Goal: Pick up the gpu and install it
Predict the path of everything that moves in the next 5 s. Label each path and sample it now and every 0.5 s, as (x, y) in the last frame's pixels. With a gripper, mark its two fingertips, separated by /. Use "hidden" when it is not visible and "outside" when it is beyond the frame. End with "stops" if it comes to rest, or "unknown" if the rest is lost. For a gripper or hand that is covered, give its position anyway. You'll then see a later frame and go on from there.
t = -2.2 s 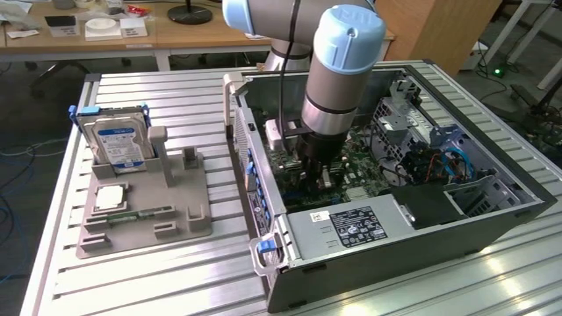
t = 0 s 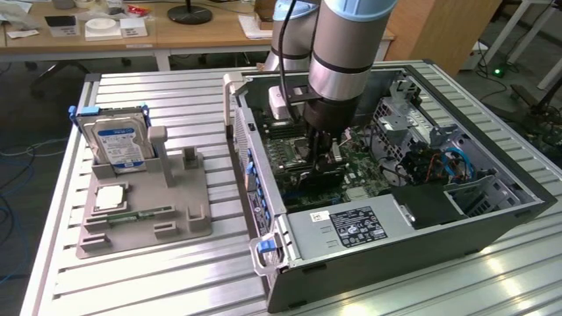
gripper: (312, 163)/(316, 174) (313, 166)/(315, 171) (314, 168)/(314, 169) (314, 168)/(314, 169) (314, 168)/(314, 169) (314, 168)/(314, 169) (311, 169)/(311, 169) (308, 169)/(308, 170) (306, 170)/(306, 170) stops

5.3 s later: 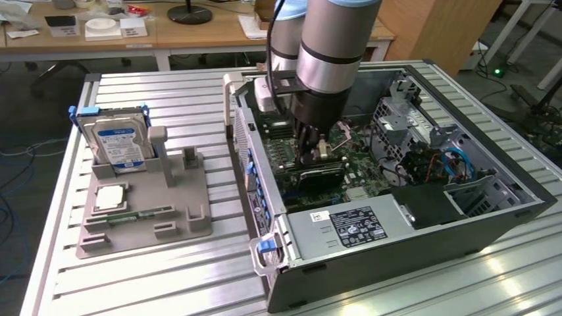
gripper: (301, 167)/(301, 167) (293, 168)/(294, 168) (291, 166)/(291, 166) (290, 164)/(290, 165) (288, 164)/(288, 165) (279, 164)/(279, 165) (275, 165)/(275, 165) stops

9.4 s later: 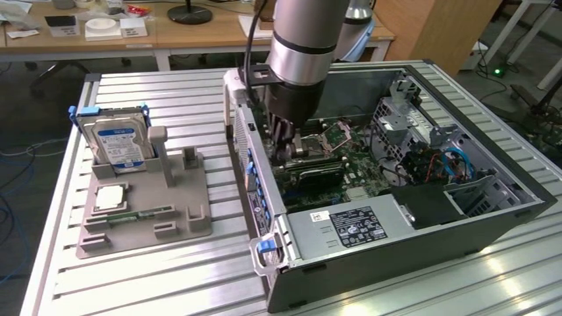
gripper: (277, 164)/(277, 165) (279, 166)/(279, 167) (281, 169)/(281, 169) (283, 169)/(283, 170) (287, 169)/(287, 170) stops

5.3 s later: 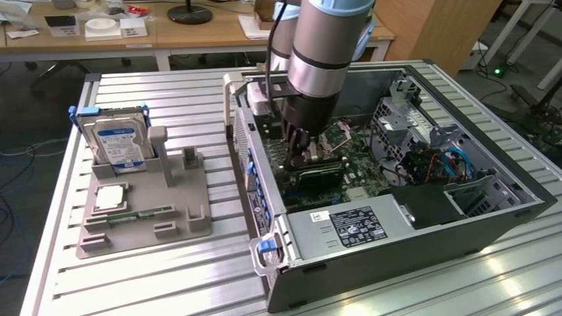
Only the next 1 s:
gripper: (289, 170)/(289, 170) (300, 169)/(300, 169) (304, 168)/(304, 169)

